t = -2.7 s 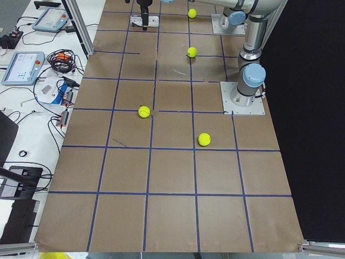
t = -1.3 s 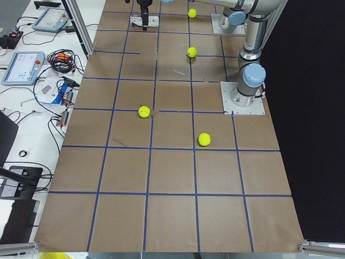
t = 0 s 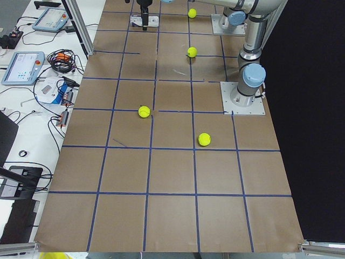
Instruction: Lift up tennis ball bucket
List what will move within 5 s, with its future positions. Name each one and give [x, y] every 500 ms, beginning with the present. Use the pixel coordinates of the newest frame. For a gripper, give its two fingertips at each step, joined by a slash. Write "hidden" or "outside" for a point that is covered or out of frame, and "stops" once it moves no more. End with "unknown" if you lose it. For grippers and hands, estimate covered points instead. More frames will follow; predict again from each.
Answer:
robot's right gripper: outside outside outside outside outside outside outside outside [145, 10]/[145, 3] [144, 19]/[144, 11] [144, 22]/[144, 15]

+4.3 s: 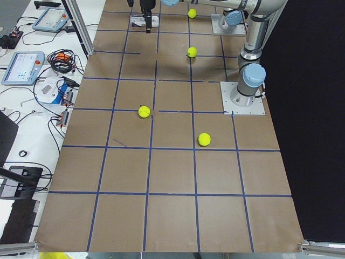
clear tennis ball can with white and blue label: [144, 21] [144, 21] [144, 21] [142, 20] [141, 21] [138, 32] [135, 44] [134, 50] [134, 50] stops
robot's right gripper: [145, 16]/[145, 8] [144, 21]/[144, 13] [144, 24]/[144, 16] [144, 23]/[144, 18] [141, 23]/[140, 18] [141, 33]/[136, 28] [142, 44]/[133, 40] [141, 53]/[131, 50] [140, 51]/[131, 50] [141, 48]/[132, 47] [143, 48]/[133, 47]

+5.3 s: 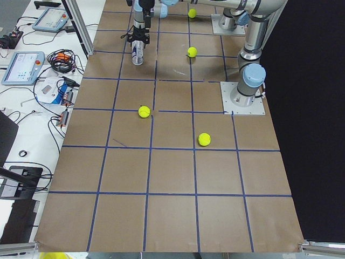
clear tennis ball can with white and blue label: [137, 52] [138, 52] [138, 52] [139, 52] [139, 51] [138, 50] [137, 48] [132, 38] [128, 32] [127, 41] [130, 50]
robot's left gripper: [147, 32]/[146, 21] [146, 38]/[144, 26] [137, 48]/[135, 35] [133, 60]/[132, 47] [139, 61]/[137, 48] [141, 55]/[139, 43] [139, 48]/[138, 44] [134, 35]/[134, 35] [127, 24]/[127, 23] [129, 32]/[129, 31] [133, 37]/[133, 37]
robot's right gripper: [144, 47]/[132, 46] [141, 43]/[128, 41] [134, 23]/[121, 18] [137, 6]/outside outside outside outside outside outside outside outside

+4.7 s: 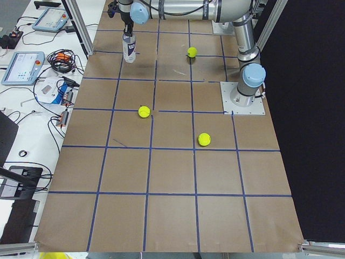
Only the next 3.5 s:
clear tennis ball can with white and blue label: [129, 48] [131, 51] [131, 53] [130, 55] stops
robot's left gripper: [131, 37]/[131, 36] [134, 39]/[134, 38] [135, 41]/[136, 41] [136, 39]/[137, 38] [137, 32]/[144, 26] [144, 29]/[150, 21] [154, 34]/[157, 25] [161, 39]/[163, 29]

